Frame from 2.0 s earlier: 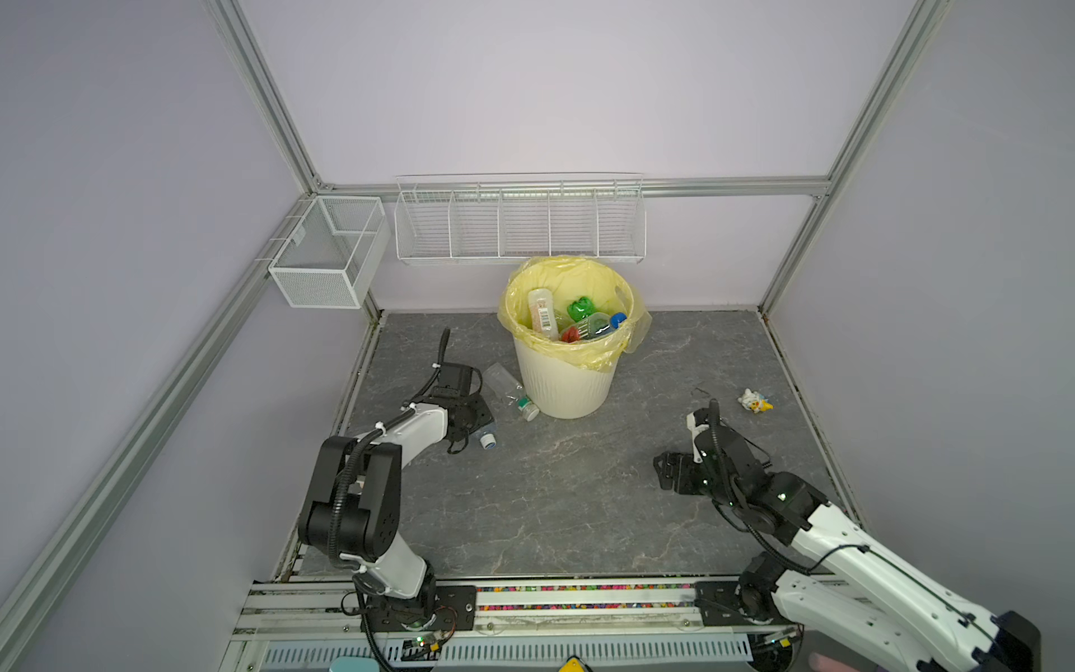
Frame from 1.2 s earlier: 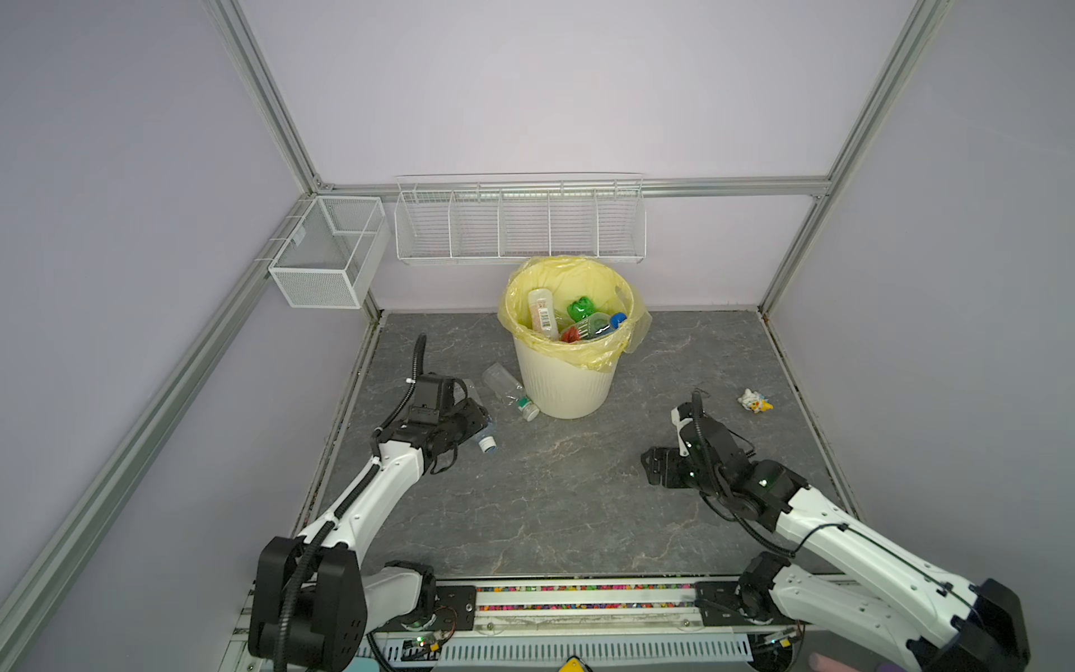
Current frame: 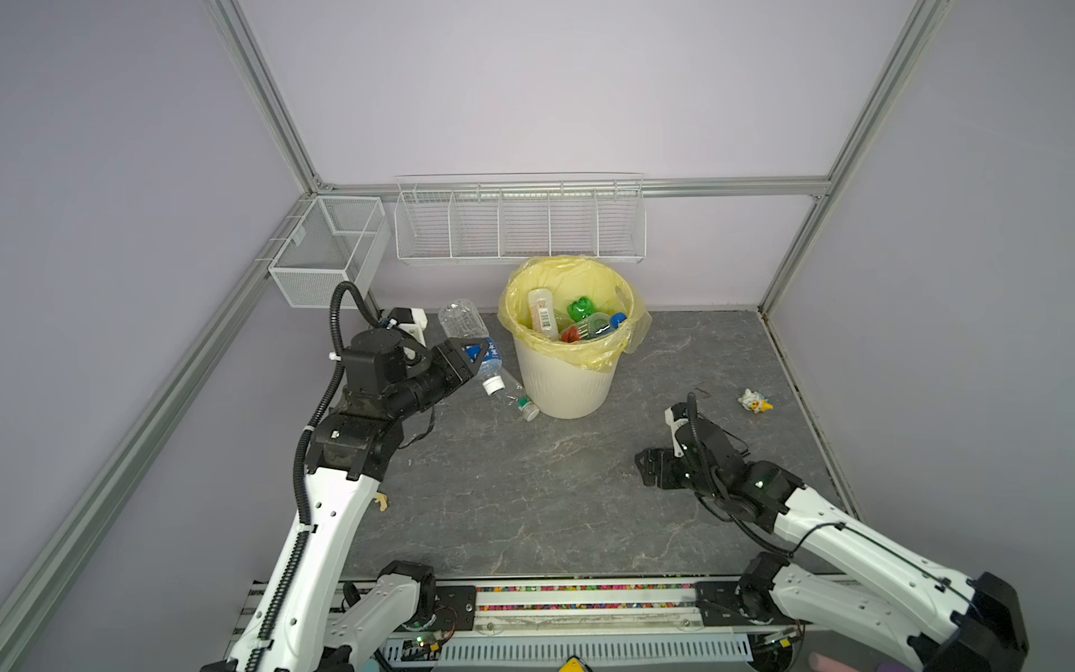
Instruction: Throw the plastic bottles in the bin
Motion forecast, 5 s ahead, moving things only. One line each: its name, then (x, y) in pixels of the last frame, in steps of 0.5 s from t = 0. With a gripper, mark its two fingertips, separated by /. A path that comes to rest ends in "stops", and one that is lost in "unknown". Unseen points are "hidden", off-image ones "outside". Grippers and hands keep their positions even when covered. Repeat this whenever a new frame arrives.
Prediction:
clear bottle with blue label: (472, 343) (472, 354) (546, 290) (574, 300) stops
left gripper: (464, 341)/(487, 349) (460, 351)/(482, 363) (532, 264)/(560, 279) (507, 238)/(543, 253) (441, 290)/(472, 301) (435, 354)/(464, 367) (438, 393)/(465, 404) (434, 407)/(461, 418) stops
right gripper: (643, 484)/(637, 455) (643, 484)/(637, 455) (649, 484)/(642, 455) (655, 487)/(647, 455) (634, 489)/(622, 458) (592, 484)/(580, 455) (549, 467)/(537, 439) (522, 460)/(510, 434) (511, 446)/(500, 421) (504, 439)/(494, 414) (499, 434)/(492, 410)

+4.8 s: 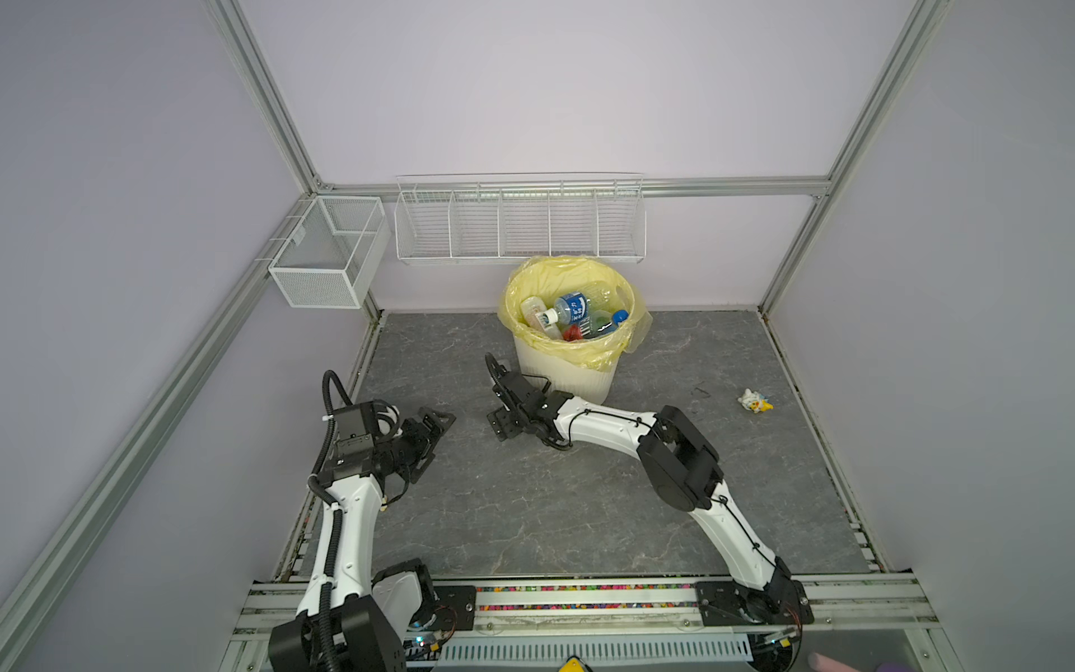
clear bottle with green neck band: hidden hidden hidden hidden hidden (534, 431) (593, 428) (640, 411) (655, 379) (647, 361) (617, 325)
right gripper: (499, 437)/(490, 413) (500, 430)/(493, 406) (502, 424)/(496, 399) (506, 435)/(501, 408) (516, 457)/(517, 433) (545, 468)/(558, 452) (598, 466)/(615, 453) (641, 450)/(661, 440) (654, 421)/(678, 413) (647, 403)/(672, 396) (617, 363)/(629, 347)

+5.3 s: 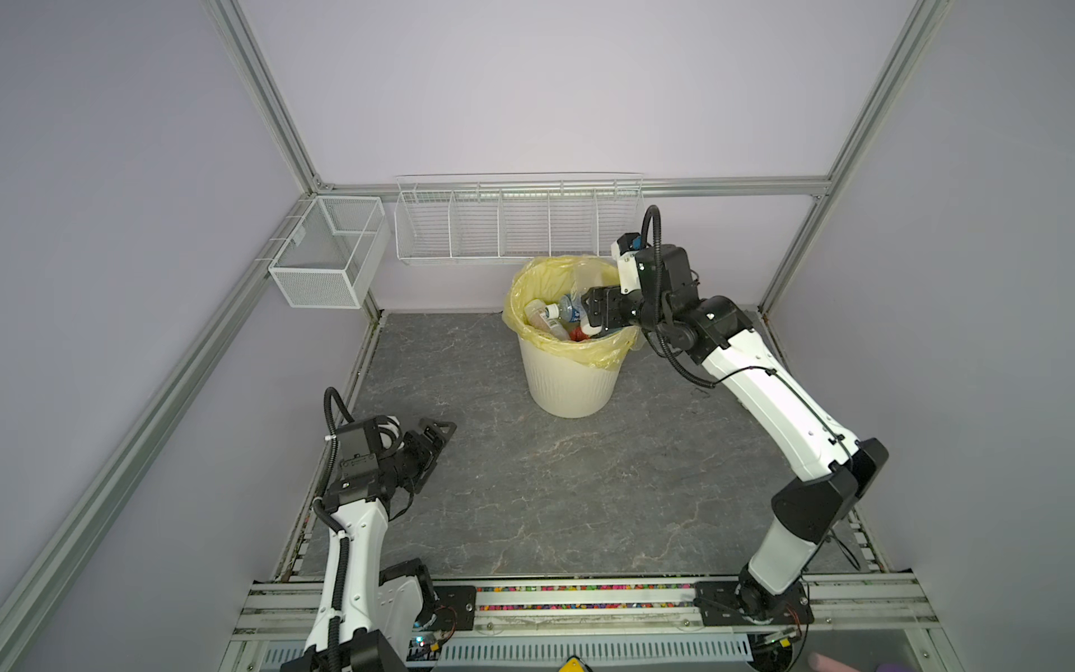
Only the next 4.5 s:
clear bottle with green neck band: (590, 289) (587, 306) (584, 323) (583, 333) stops
left gripper: (425, 418)/(457, 425) (425, 410)/(454, 420) (425, 402)/(450, 414) (425, 394)/(448, 412) (435, 397)/(455, 416) (419, 399)/(450, 400) (412, 396)/(453, 397) stops
right gripper: (588, 323)/(586, 296) (626, 352)/(623, 324) (663, 381)/(660, 353) (688, 406)/(686, 377) (702, 421)/(707, 392) (708, 417)/(721, 391) (705, 405)/(721, 383) (706, 416)/(721, 392) (702, 422)/(722, 402) (697, 410)/(731, 400)

